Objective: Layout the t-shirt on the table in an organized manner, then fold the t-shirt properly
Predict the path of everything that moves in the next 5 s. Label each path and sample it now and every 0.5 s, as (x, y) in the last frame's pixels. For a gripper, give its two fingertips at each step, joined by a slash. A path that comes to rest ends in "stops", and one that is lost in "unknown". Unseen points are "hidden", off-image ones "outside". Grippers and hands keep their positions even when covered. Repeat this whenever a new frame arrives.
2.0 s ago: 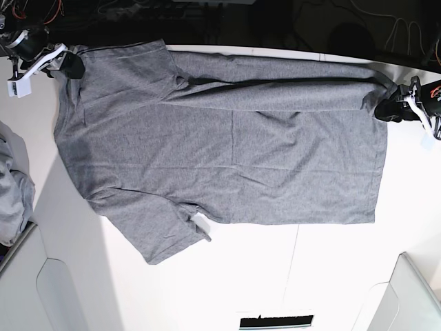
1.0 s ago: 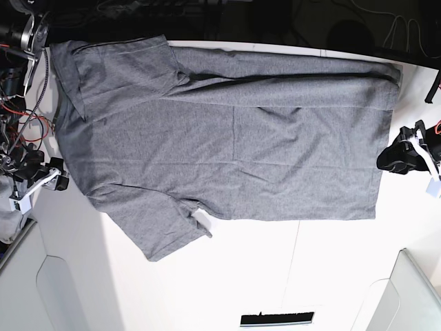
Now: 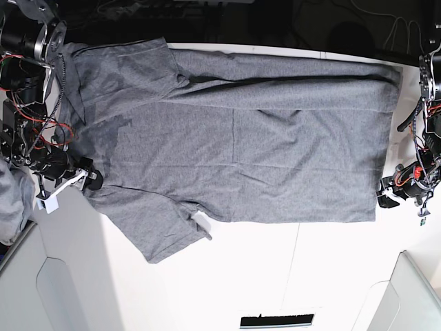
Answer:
grey t-shirt: (218, 141) (218, 141) (218, 141) (219, 140) (218, 125) (218, 115) (219, 114) (219, 113) (221, 108) (222, 103) (223, 98)
robot's left gripper: (395, 204)/(379, 208) (373, 195)/(357, 198) (353, 193)/(339, 196) (357, 200)/(356, 201) (382, 182)/(382, 181) (371, 148)/(370, 147) (359, 144)/(359, 144) (360, 145)/(359, 145) (362, 145)/(361, 145) (378, 139)/(377, 138) (379, 113)/(375, 112)
robot's right gripper: (99, 186)/(83, 181) (100, 186)/(85, 180) (103, 187)/(88, 181) (94, 184)/(93, 184) (73, 168)/(72, 168) (76, 142)/(59, 142) (104, 196)/(87, 193) (131, 182)/(114, 179) (135, 188)/(134, 188) (127, 147)/(127, 147) (134, 94)/(134, 95)

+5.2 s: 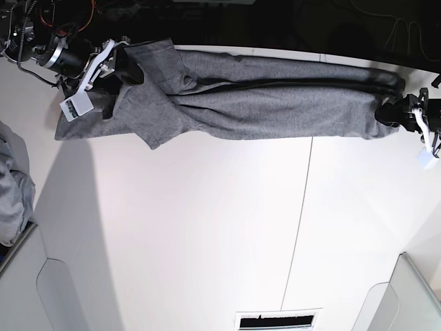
grey t-shirt: (223, 96) (223, 96) (223, 95) (223, 95) (224, 96) (225, 97) (244, 112) (236, 110) (228, 109) (223, 108) (228, 108)
robot's left gripper: (380, 117)/(374, 114) (402, 139)/(393, 136) (392, 115)/(378, 114) (405, 111)/(391, 108) (375, 107)/(366, 107) (384, 129)/(382, 129) (402, 164)/(400, 163) (352, 173)/(351, 172) (309, 149)/(299, 141) (275, 134)/(263, 122) (289, 161)/(277, 148)
robot's right gripper: (141, 87)/(125, 94) (144, 130)/(144, 130) (142, 101)/(142, 101) (143, 102)/(143, 102) (143, 102)/(143, 102) (145, 114)/(145, 114) (141, 146)/(141, 146) (133, 147)/(133, 147) (106, 146)/(103, 146) (127, 102)/(109, 100) (168, 102)/(151, 98)

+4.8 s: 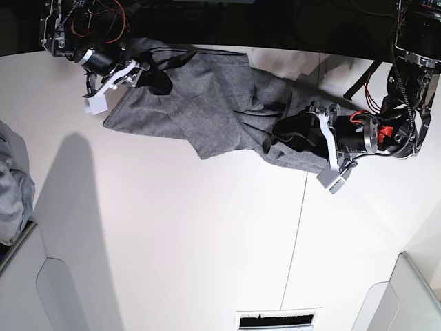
grey t-shirt: (223, 108) (236, 108) (215, 122) (194, 137) (221, 141) (226, 137) (229, 129) (229, 130) (245, 136) (256, 141) (256, 142)
robot's left gripper: (283, 140)/(271, 127) (318, 181)/(304, 171) (363, 157)/(349, 154) (285, 127)/(271, 122) (271, 123)/(257, 117) (298, 120)/(285, 115) (321, 155)/(320, 154) (228, 93)/(227, 92) (275, 141)/(274, 141) (304, 172)/(303, 172) (333, 110)/(332, 109)
robot's right gripper: (163, 97)/(146, 93) (162, 117)/(160, 117) (121, 130)/(119, 130) (142, 150)/(140, 151) (251, 161)/(245, 164) (294, 170)/(272, 183) (238, 232)/(238, 232) (221, 210)/(221, 210) (215, 154)/(215, 155) (221, 152)/(221, 152) (201, 114)/(201, 114)

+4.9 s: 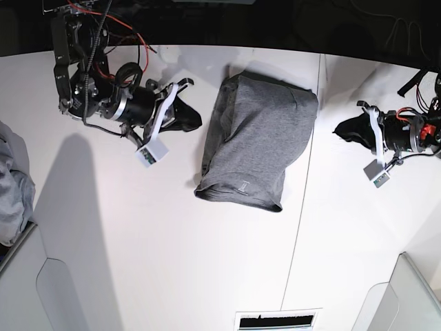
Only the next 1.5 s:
robot's left gripper: (333, 128)/(332, 127) (314, 9)/(313, 8) outside unknown
robot's right gripper: (201, 129)/(201, 129) (179, 39)/(179, 39) outside unknown

